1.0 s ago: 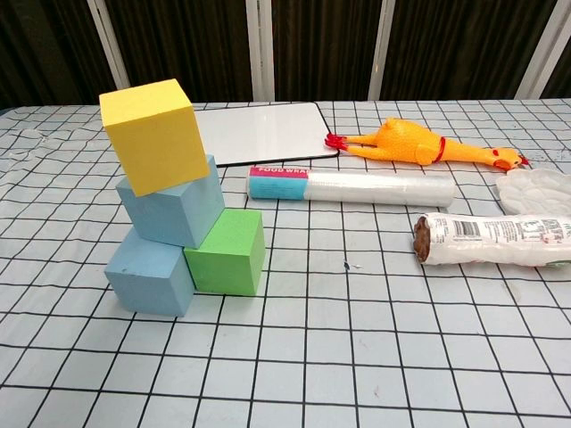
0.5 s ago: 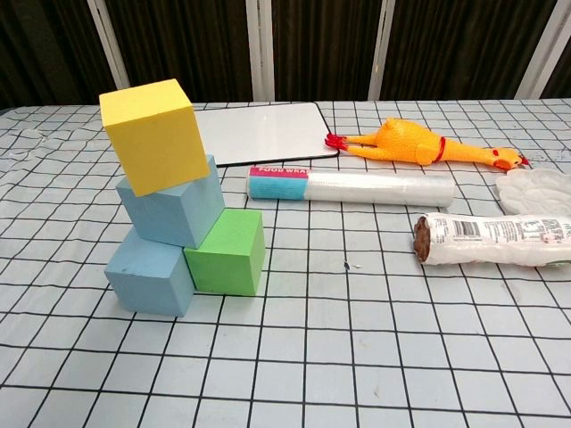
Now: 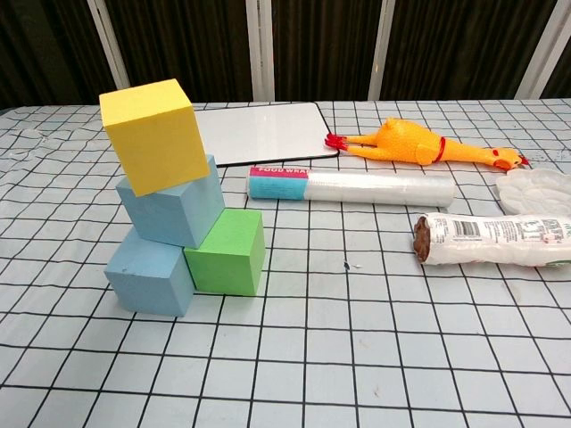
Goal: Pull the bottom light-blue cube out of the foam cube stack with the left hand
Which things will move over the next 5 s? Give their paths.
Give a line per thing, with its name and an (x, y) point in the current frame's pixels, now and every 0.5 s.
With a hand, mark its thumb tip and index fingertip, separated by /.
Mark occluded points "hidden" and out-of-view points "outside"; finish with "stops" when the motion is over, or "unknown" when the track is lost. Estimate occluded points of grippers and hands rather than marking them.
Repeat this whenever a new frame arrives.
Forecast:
light-blue foam cube: (152, 270) (152, 270) (154, 271) (167, 275) (188, 271) (190, 271) (175, 269) (103, 220) (13, 199) (0, 234) (15, 256)
light-blue foam cube: (172, 200) (172, 200) (174, 200) (189, 202) (221, 202) (234, 202) (244, 205) (220, 222) (199, 270) stops
yellow foam cube: (154, 136) (154, 136) (157, 137) (175, 138) (220, 135) (224, 135) (240, 137) (161, 165) (128, 207) stops
green foam cube: (227, 251) (227, 251) (229, 252) (243, 254) (269, 259) (276, 261) (279, 262) stops
five-fingered robot hand: outside (0, 299)/(37, 194) (30, 319)/(115, 221) (86, 324)/(155, 230) (130, 308)/(190, 210) (150, 314)/(205, 216) (159, 299)/(206, 226) (91, 250)/(122, 177) (0, 227)/(25, 160) (0, 263)/(0, 189) (0, 287)/(30, 213)

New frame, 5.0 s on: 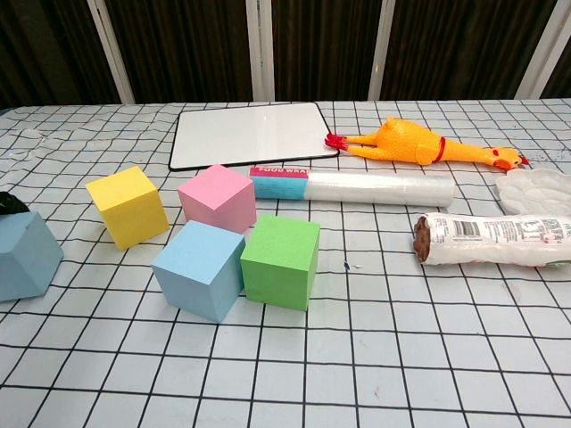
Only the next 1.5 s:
light-blue foam cube: (15, 256) (27, 274) (37, 295) (37, 295)
five-fingered robot hand: (0, 287)/(30, 213) (0, 312)/(46, 227) (0, 330)/(70, 212) outside

